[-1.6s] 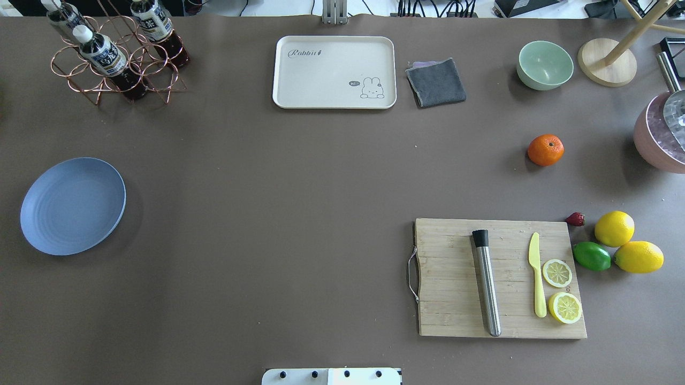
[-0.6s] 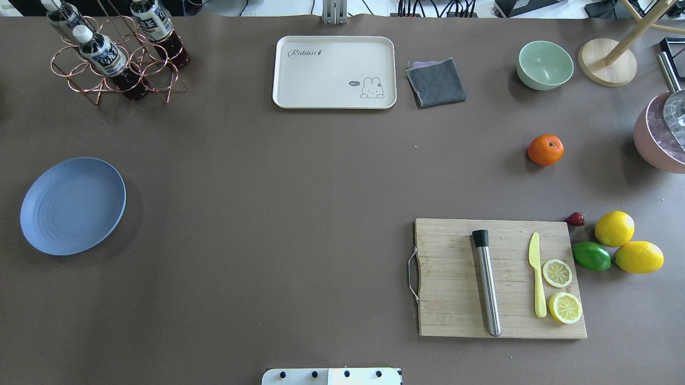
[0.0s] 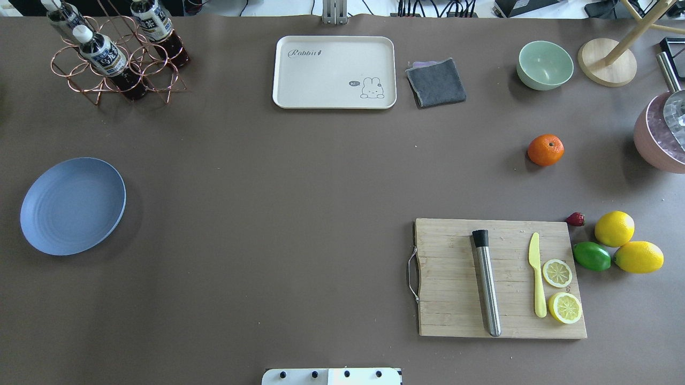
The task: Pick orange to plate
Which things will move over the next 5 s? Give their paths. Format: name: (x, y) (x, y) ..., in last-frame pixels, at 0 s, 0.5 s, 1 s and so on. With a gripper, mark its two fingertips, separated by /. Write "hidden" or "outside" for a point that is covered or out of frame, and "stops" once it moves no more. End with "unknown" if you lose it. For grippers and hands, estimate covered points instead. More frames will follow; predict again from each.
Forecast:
blue plate: (73, 206) (73, 206) (73, 206) (73, 206) (73, 206) (73, 206) (73, 206) (80, 203) (94, 195) (127, 178) (175, 170)
robot's left gripper: outside outside outside outside outside outside outside/(25, 186) (29, 188)/(57, 191) (50, 191)/(54, 191) (74, 177)/(75, 177) (143, 177)/(144, 176)
robot's right gripper: outside outside outside outside outside outside outside outside outside outside (612, 138)/(647, 133)

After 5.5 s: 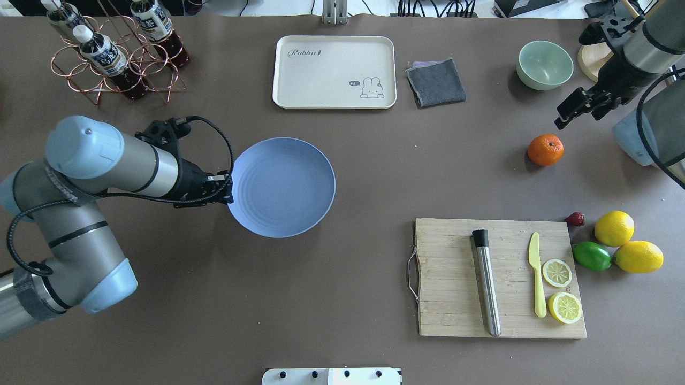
blue plate: (281, 187) (311, 208) (328, 216) (335, 217) stops
orange: (546, 150) (546, 150) (546, 150) (543, 148) (480, 159) (363, 208) (335, 224) (334, 218) stops
robot's left gripper: (230, 200)/(232, 200) (268, 226)/(269, 226) (276, 229)/(278, 229) (278, 230)/(288, 226) (235, 210)/(270, 200) (172, 183)/(209, 178) (155, 175)/(192, 171) (154, 176)/(191, 172) (156, 175)/(193, 171) (126, 160)/(166, 157) outside/(38, 137)
robot's right gripper: (553, 130)/(587, 121) (521, 149)/(553, 138) (524, 156)/(555, 145) (526, 154)/(552, 146) (431, 157)/(461, 156) (330, 221)/(363, 224) (310, 229)/(342, 232) (318, 215)/(349, 218) (317, 208)/(356, 211) (384, 169)/(427, 175) (570, 139)/(614, 134)

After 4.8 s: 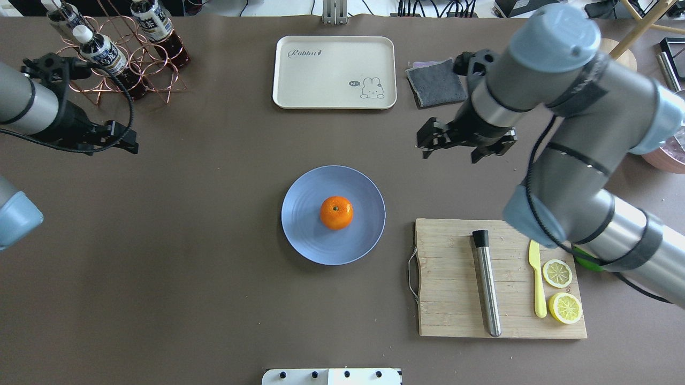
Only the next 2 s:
robot's left gripper: (57, 142)/(99, 144) outside outside outside outside
robot's right gripper: (494, 144)/(538, 144) outside outside outside outside

